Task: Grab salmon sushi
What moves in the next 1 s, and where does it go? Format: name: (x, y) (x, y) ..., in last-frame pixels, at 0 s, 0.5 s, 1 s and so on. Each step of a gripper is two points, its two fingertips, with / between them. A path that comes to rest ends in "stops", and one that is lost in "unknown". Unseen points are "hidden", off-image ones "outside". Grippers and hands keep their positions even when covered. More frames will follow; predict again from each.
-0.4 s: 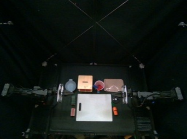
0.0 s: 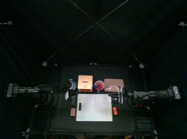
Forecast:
left gripper: (74, 96)/(74, 95) (75, 98)/(75, 98) (74, 106)/(74, 105)

